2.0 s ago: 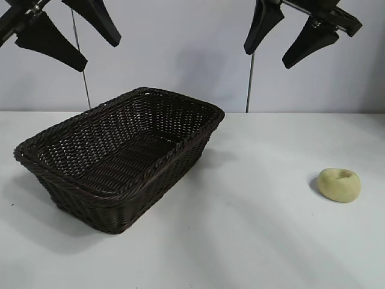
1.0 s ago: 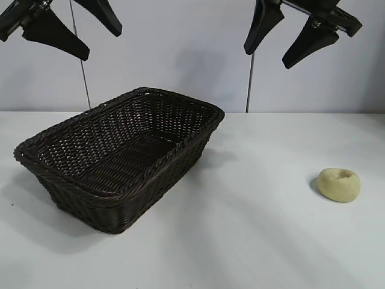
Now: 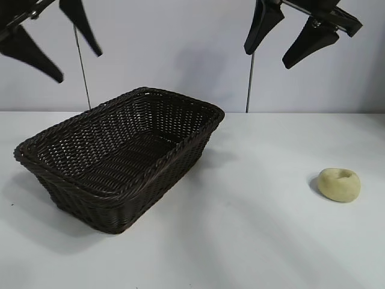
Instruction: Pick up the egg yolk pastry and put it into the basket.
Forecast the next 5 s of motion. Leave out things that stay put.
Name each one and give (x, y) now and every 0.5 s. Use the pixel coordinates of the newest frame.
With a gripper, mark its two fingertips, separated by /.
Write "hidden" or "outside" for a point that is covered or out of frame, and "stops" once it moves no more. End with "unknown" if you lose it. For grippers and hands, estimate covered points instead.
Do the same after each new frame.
dark wicker basket: (119, 158) (119, 158) (119, 158) (119, 158) (119, 158) (119, 158) (120, 157) (125, 158) (146, 149) (147, 125) (157, 135)
left gripper: (61, 79)/(100, 54) (2, 110)/(42, 90) (9, 159)/(55, 127) (33, 168)/(71, 136) (17, 175)/(57, 143) (33, 189)/(68, 158) (53, 195)/(71, 176) (67, 199)/(76, 187) (70, 175)/(80, 164) (53, 143)/(64, 137) (63, 144)/(76, 139)

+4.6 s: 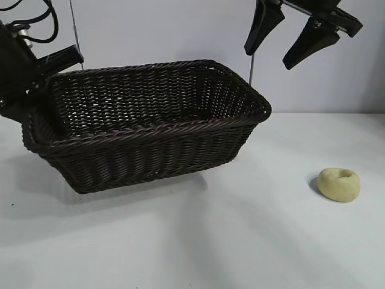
dark wicker basket: (146, 125) (162, 139) (177, 153) (187, 163) (188, 167) stops
left gripper: (51, 139)/(63, 134) (68, 146)/(81, 142) (86, 153)/(99, 150) (98, 160)/(112, 157) (100, 167)/(117, 163) (75, 143)/(118, 128) (51, 87)/(99, 68) (62, 74)/(109, 41) (74, 86)/(120, 53) (86, 98)/(130, 65) (91, 104)/(135, 70)
right gripper: (248, 52)/(287, 66) (248, 53)/(287, 67) (248, 54)/(287, 68) (248, 54)/(288, 68) (248, 54)/(288, 68) (248, 54)/(288, 68) (248, 54)/(288, 68) (248, 54)/(288, 68) (249, 54)/(288, 68) (249, 55)/(288, 69) (256, 59)/(296, 72)

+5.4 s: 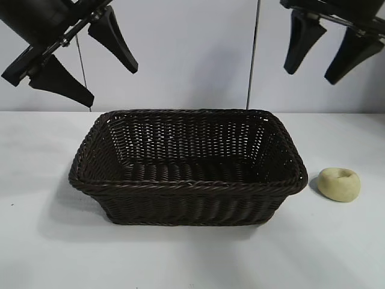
yellow egg yolk pastry: (339, 185) (339, 185) (339, 185) (339, 185) (339, 185) (338, 184) (342, 160) (345, 103) (313, 81) (243, 100) (201, 154)
right gripper: (289, 71)/(330, 81) (333, 72)/(375, 82) (342, 98)/(383, 107) (347, 132)/(384, 139) (343, 162)/(384, 167) (334, 180)/(365, 186) (342, 161)/(359, 165) (343, 103)/(360, 106) (311, 79)/(329, 83) (241, 99)/(259, 101) (198, 152)/(214, 152)

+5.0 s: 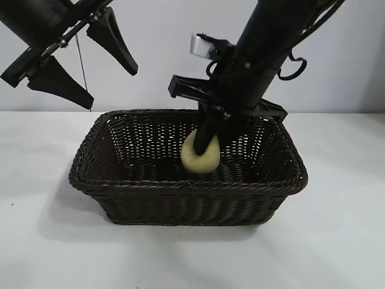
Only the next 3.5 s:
yellow egg yolk pastry: (200, 152) (205, 175) stops
right gripper: (199, 152)/(214, 152) (188, 153)/(217, 158) (191, 87)/(223, 96) (225, 70)/(257, 79) (263, 67)/(295, 75) (279, 75)/(312, 82) stops

